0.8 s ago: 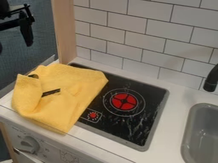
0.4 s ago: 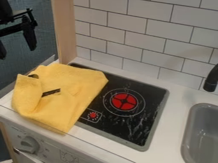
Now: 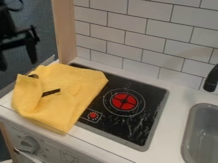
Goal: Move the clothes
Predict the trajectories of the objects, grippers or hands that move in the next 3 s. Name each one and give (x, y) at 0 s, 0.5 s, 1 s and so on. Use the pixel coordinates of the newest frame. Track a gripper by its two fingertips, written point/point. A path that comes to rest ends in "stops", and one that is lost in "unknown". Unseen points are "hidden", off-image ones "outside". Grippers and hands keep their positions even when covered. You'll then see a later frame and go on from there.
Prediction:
yellow cloth: (57, 95) (61, 93) (64, 91) (72, 90) (100, 90) (114, 94) (116, 101)
black robot gripper: (3, 70)/(34, 63) (20, 74)/(48, 69) (36, 78)/(61, 76) (55, 82)/(78, 81) (86, 82)/(110, 82) (99, 82)/(124, 84) (99, 83)/(126, 86)

